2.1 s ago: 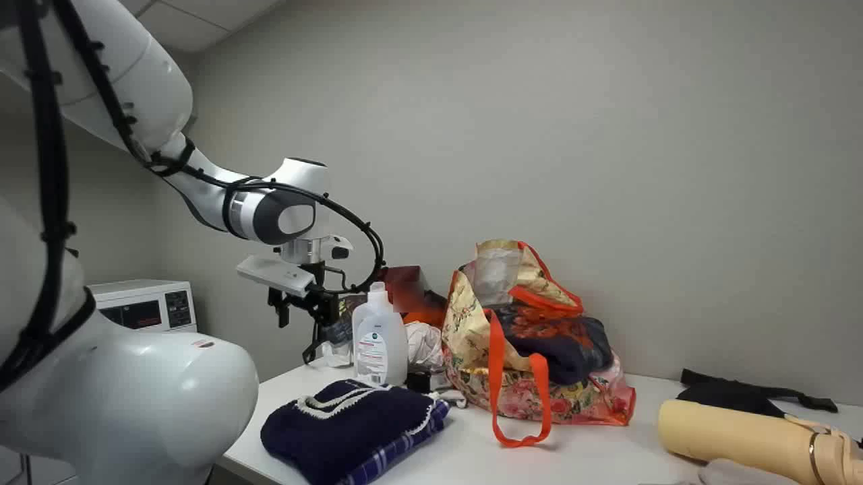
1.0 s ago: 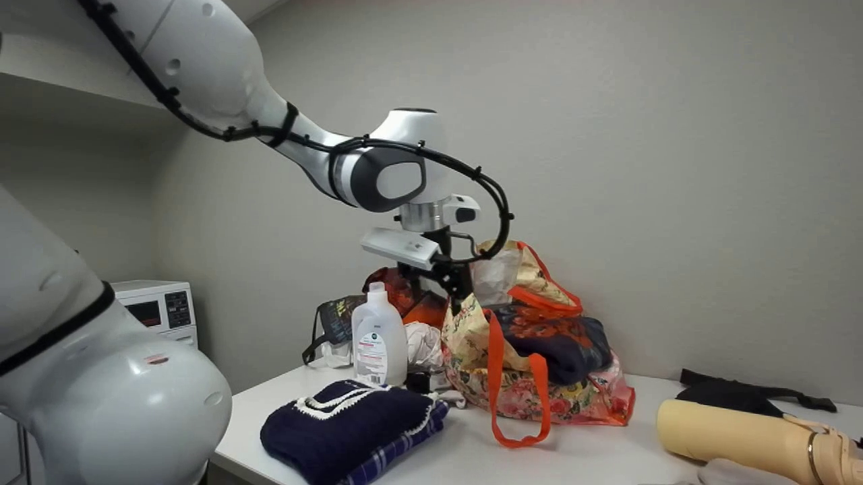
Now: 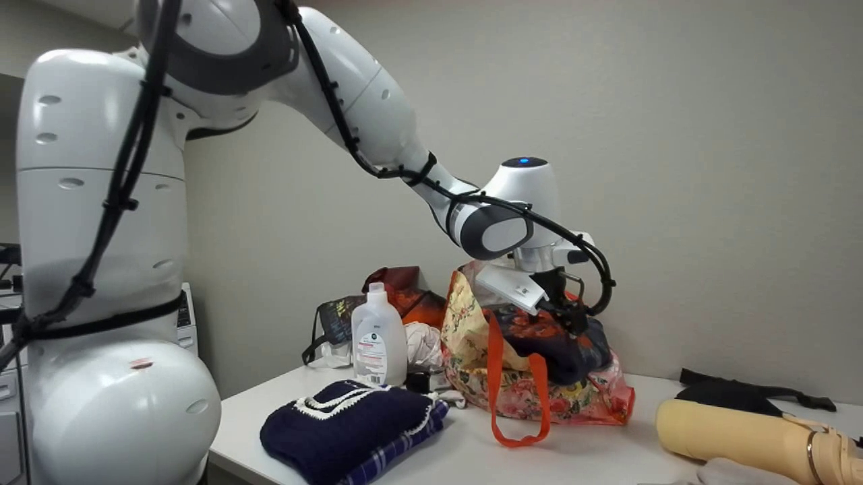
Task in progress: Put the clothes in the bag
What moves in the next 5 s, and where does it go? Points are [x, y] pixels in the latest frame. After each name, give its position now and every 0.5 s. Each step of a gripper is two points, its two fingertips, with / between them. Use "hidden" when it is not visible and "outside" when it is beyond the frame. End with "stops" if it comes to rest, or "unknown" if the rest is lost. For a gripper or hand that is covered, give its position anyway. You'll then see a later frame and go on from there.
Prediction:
plain dark navy garment: [550, 344] [550, 344] [550, 344] [550, 344] [549, 344] [545, 335] [522, 306] [501, 288] [498, 293] [497, 299] [508, 309]
gripper: [572, 344]/[537, 323] [596, 372]/[564, 347] [608, 374]/[584, 345] [595, 386]/[576, 359] [581, 381]/[571, 364] [556, 351]/[555, 350] [501, 269]/[500, 268] [436, 250]/[436, 249] [419, 289]/[419, 288] [440, 309]/[429, 297] [459, 287]/[435, 267]

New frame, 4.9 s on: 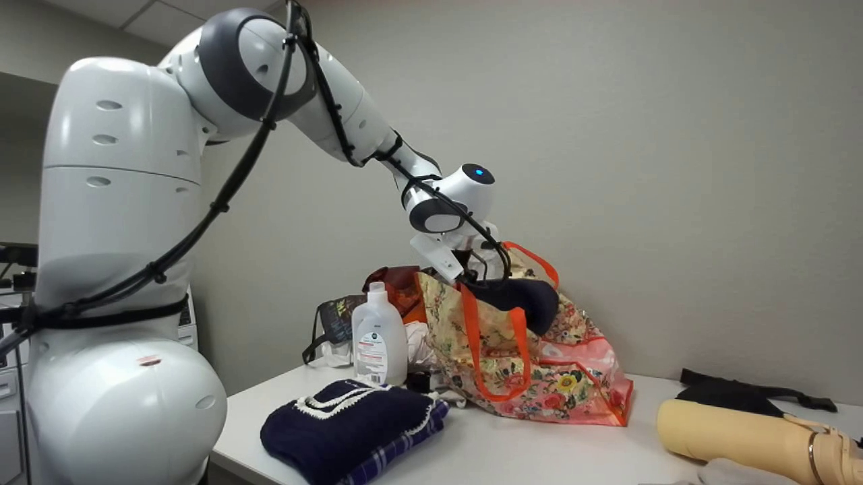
gripper: [457, 295]/[436, 276] [462, 273]/[438, 254] [477, 262]/[450, 245] [506, 250]/[477, 236] [494, 265]/[462, 250] [447, 302]/[416, 280] [412, 373]/[386, 341] [420, 403]/[393, 370] [406, 442]/[381, 405] [399, 449]/[377, 412] [393, 437]/[384, 421]

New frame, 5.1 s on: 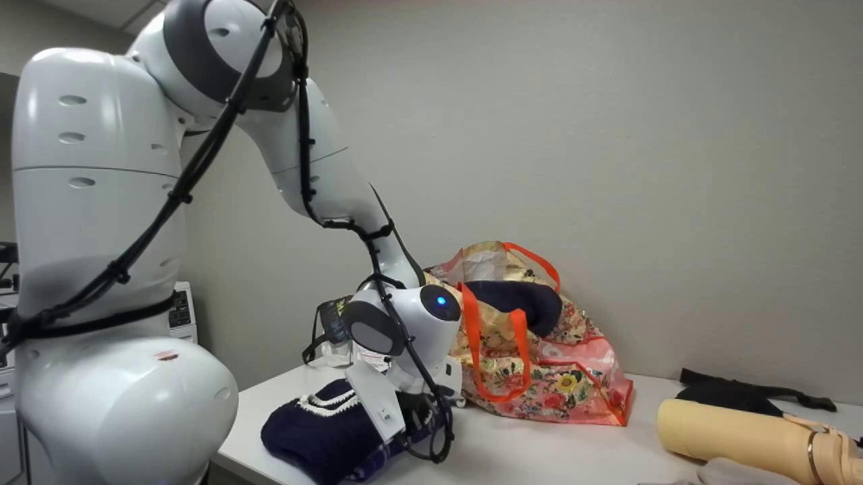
navy sweater with white trim: [345, 424] [341, 410] [352, 354] [364, 294] [379, 235] [414, 178] [448, 121] [474, 96] [481, 149] [489, 193] [478, 215]
blue plaid pants: [379, 437] [388, 421] [391, 382] [395, 340] [403, 296] [444, 229] [485, 162] [518, 130] [514, 192] [522, 236] [521, 249]
gripper: [394, 434]/[386, 421] [397, 389]/[391, 383] [375, 317]/[367, 313] [373, 246]/[365, 243] [408, 186]/[400, 182] [440, 126]/[433, 123] [470, 59]/[463, 57] [485, 31]/[479, 30] [491, 104]/[485, 104] [510, 148]/[504, 147] [498, 168]/[492, 168]

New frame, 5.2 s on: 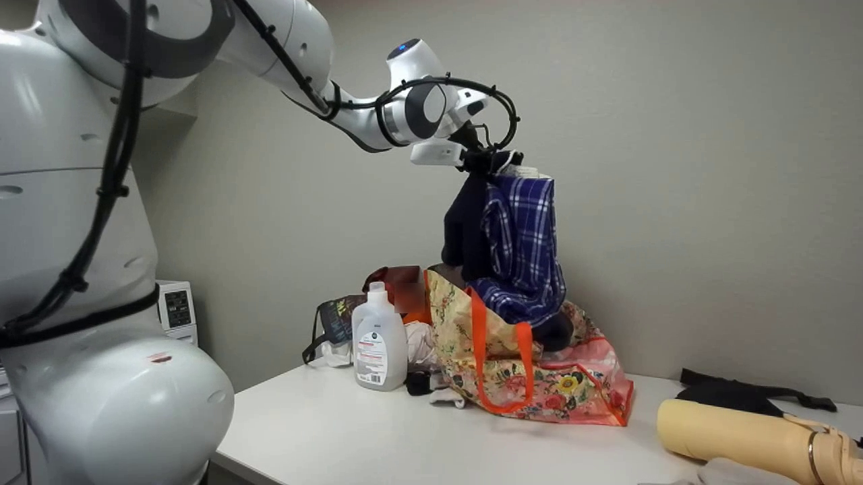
navy sweater with white trim: [473, 224] [466, 249] [463, 262] [467, 261] [471, 267] [472, 279] [432, 288] [440, 288] [451, 288] stops
blue plaid pants: [520, 255] [516, 270] [515, 276] [517, 273] [520, 276] [526, 284] [480, 280] [492, 283] [509, 286] [506, 284] [503, 282]
gripper: [489, 179]/[483, 179] [473, 218]/[467, 218] [468, 237]/[462, 236] [472, 229]/[466, 229] [470, 242]/[465, 242] [481, 266]/[476, 265] [421, 282]/[416, 279] [438, 293]/[424, 286] [459, 289]/[435, 277] [446, 271]/[421, 260] [454, 220]/[428, 212]

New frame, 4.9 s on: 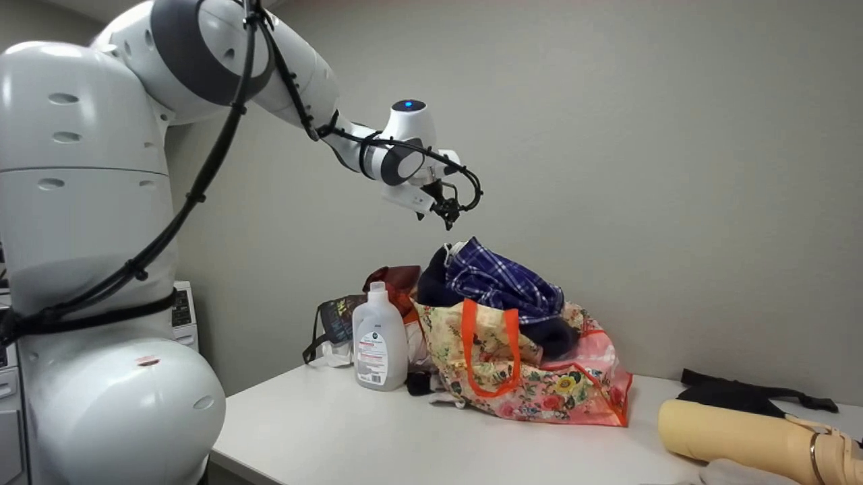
gripper: [450, 226]/[424, 217] [503, 217]/[475, 209] [548, 252]/[518, 243] [582, 295]/[550, 284] [615, 319]/[581, 307] [590, 334]/[559, 320] [571, 337]/[543, 320] [554, 349]/[534, 334] [548, 333]/[544, 330] [546, 310]/[545, 309] [537, 321]/[523, 313]

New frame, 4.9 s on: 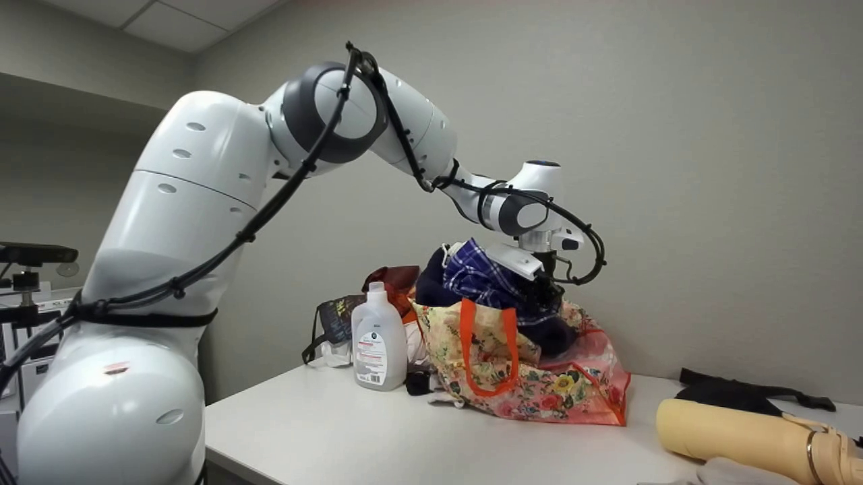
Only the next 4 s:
floral tote bag with orange handles: [519, 356] [519, 356] [519, 357] [522, 355] [526, 344] [535, 331] [544, 328] [548, 338] [550, 345]
navy sweater with white trim: [449, 284] [450, 284] [450, 284] [454, 283] [455, 286] [456, 290] [457, 296] [460, 300] [462, 303]
gripper: [540, 318]/[531, 312] [528, 335]/[502, 319] [515, 358]/[494, 344] [524, 339]/[520, 338] [538, 295]/[536, 296] [545, 247]/[544, 248] [555, 254]/[549, 256] [558, 261]/[534, 268] [546, 237]/[516, 247]

